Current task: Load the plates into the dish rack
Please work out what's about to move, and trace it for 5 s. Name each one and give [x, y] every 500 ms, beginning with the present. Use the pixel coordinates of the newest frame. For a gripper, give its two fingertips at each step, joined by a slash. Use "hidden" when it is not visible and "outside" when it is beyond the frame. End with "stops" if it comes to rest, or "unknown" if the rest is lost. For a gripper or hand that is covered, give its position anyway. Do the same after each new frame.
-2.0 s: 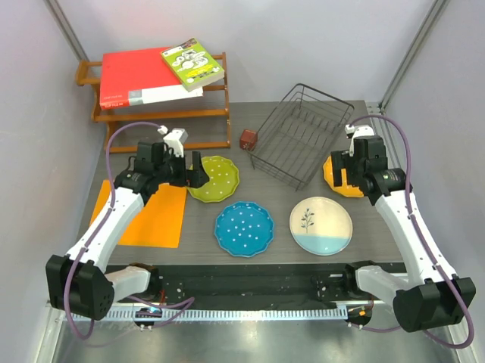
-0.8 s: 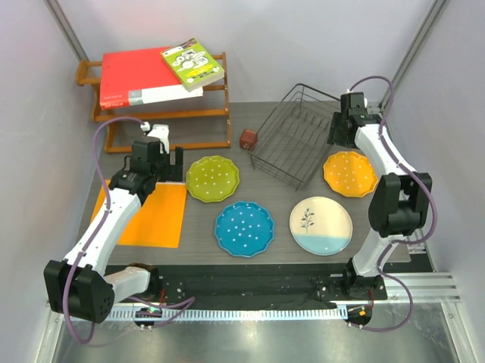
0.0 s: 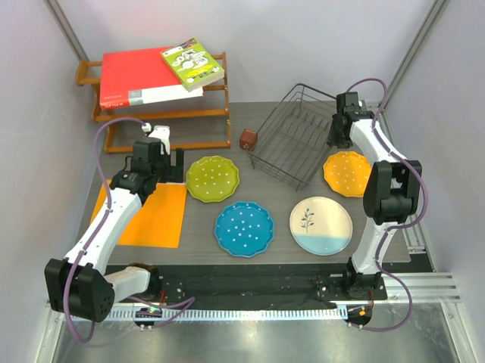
black wire dish rack: [301, 135] [290, 141] [290, 139] [295, 129] [300, 126] stops
blue polka-dot plate: [244, 229] [244, 229] [244, 229] [244, 229] [244, 229] [244, 229] [244, 229] [244, 228] [243, 228] [239, 229] [246, 194]
robot's left gripper: [151, 169]/[179, 171] [151, 170]/[179, 172] [153, 170]/[181, 172] [156, 172]/[184, 174] [160, 173]/[186, 174] [178, 199]/[201, 194] [203, 223]/[218, 217] [217, 226]/[222, 224] [219, 228]/[219, 228] [216, 229]/[217, 229] [198, 206]/[218, 206]
robot's right gripper: [331, 146]/[338, 147] [325, 150]/[327, 150] [326, 140]/[327, 140] [330, 125]/[330, 125] [332, 117]/[337, 117] [315, 123]/[332, 122] [268, 207]/[279, 205] [261, 220]/[271, 218] [256, 224]/[265, 223] [256, 225]/[261, 225] [256, 213]/[259, 212]

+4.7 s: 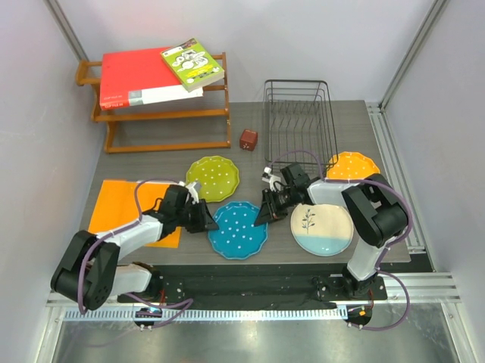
blue polka-dot plate: [238, 230] [250, 173] [280, 119] [314, 87] [322, 86] [320, 95] [318, 105] stops
green polka-dot plate: [213, 178] [213, 178] [213, 178] [213, 178] [213, 178] [213, 178] [213, 178] [213, 178] [215, 187] [219, 200] [222, 206]
robot's left gripper: [213, 228]/[218, 226] [185, 177]/[209, 181] [173, 167]/[199, 173] [175, 164]/[201, 170] [177, 167]/[202, 172] [177, 169]/[202, 174] [175, 170]/[201, 175] [201, 188]/[202, 188] [216, 200]/[216, 200] [225, 223]/[226, 223] [212, 199]/[232, 206]
robot's right gripper: [256, 224]/[258, 225] [261, 197]/[264, 195] [302, 97]/[306, 96] [335, 86]/[342, 87] [332, 89]/[338, 89] [329, 93]/[334, 93] [322, 106]/[328, 105] [314, 92]/[331, 91] [269, 156]/[286, 151] [262, 188]/[278, 183] [263, 205]/[277, 201]

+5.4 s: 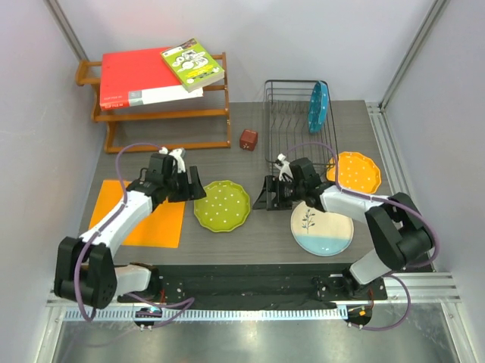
green polka-dot plate: [222, 206] [222, 206] [227, 209] [227, 209] [229, 208] [229, 206] [253, 147] [293, 98] hidden hidden hidden
robot's left gripper: [188, 196]/[205, 194] [191, 204]/[202, 201] [204, 208]/[205, 207] [205, 208]/[206, 207] [207, 207]/[208, 207] [202, 206]/[213, 203] [174, 162]/[198, 168] [176, 165]/[200, 169] [177, 170]/[200, 174] [176, 172]/[200, 175] [176, 176]/[200, 179]
robot's right gripper: [254, 207]/[267, 208] [247, 207]/[259, 210] [243, 205]/[254, 208] [241, 207]/[251, 209] [243, 206]/[249, 208] [244, 204]/[248, 205] [267, 142]/[271, 141] [323, 79]/[329, 79] [319, 82]/[325, 82] [317, 84]/[322, 84] [312, 96]/[316, 96]

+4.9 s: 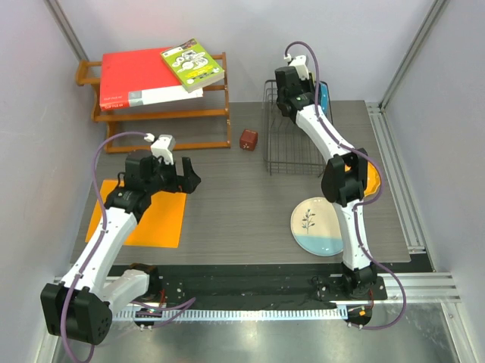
cream and light blue plate with leaf motif: [322, 226] [322, 226] [322, 226] [322, 226] [322, 226] [322, 226] [302, 227] [255, 224] [225, 221] [221, 221] [221, 221]
robot's left gripper: [176, 175]/[200, 179] [177, 176]/[200, 179] [214, 199]/[233, 208] [254, 216]/[269, 220] [275, 218]/[275, 218] [299, 225]/[299, 225] [283, 224]/[283, 224] [229, 218]/[229, 218] [199, 193]/[218, 192] [187, 209]/[203, 206] [197, 216]/[209, 213]
robot's right gripper: [312, 95]/[317, 94] [308, 105]/[313, 105] [300, 89]/[320, 88] [329, 129]/[355, 127] [352, 154]/[379, 152] [347, 172]/[378, 168] [330, 187]/[359, 182] [296, 192]/[318, 189] [276, 207]/[293, 211] [258, 215]/[272, 221] [247, 209]/[259, 215]

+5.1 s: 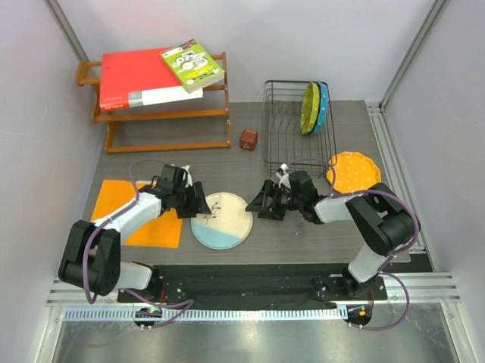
cream and light blue plate with leaf motif: [221, 221] [221, 221] [221, 219] [225, 216] [231, 215] [235, 216] [240, 210] [256, 149] [283, 104] [297, 96] [303, 98]
robot's left gripper: [197, 214]/[210, 211] [185, 213]/[202, 208] [194, 215]/[203, 212] [199, 211]/[199, 210] [208, 209]/[208, 209] [209, 210]/[210, 209] [207, 207]/[221, 202] [178, 160]/[203, 160] [170, 168]/[196, 169] [171, 172]/[197, 174] [173, 174]/[199, 176]
robot's right gripper: [247, 210]/[259, 216] [242, 213]/[254, 218] [240, 212]/[252, 218] [238, 210]/[249, 217] [241, 214]/[246, 217] [244, 220]/[251, 223] [250, 213]/[252, 214] [262, 152]/[264, 152] [289, 92]/[294, 92] [302, 91]/[306, 91] [306, 91]/[310, 91]

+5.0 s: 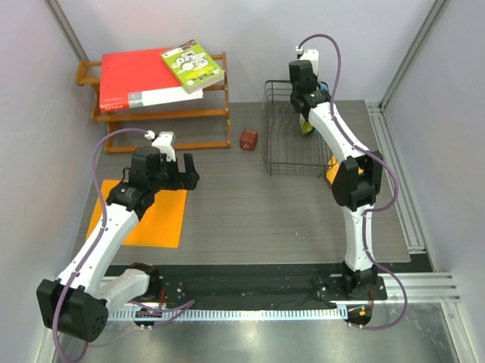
cream and light blue plate with leaf motif: [302, 97] [304, 104] stops
orange polka-dot plate: [353, 175] [353, 175] [353, 175] [353, 175] [353, 175] [353, 177] [345, 195] [316, 213] [283, 216] stops
robot's left gripper: [173, 174]/[199, 176] [174, 178]/[199, 180] [171, 180]/[197, 181] [173, 181]/[198, 181] [167, 181]/[193, 180] [168, 186]/[193, 184] [170, 188]/[194, 184] [176, 207]/[197, 197] [179, 208]/[199, 198] [225, 216]/[242, 212] [252, 211]/[263, 209]
robot's right gripper: [306, 90]/[309, 90] [302, 101]/[305, 101] [310, 95]/[332, 94] [372, 155]/[373, 155] [360, 182]/[360, 182] [356, 194]/[357, 194] [340, 212]/[340, 212] [294, 218]/[294, 218] [252, 209]/[253, 206] [299, 191]/[316, 195] [303, 207]/[317, 216]

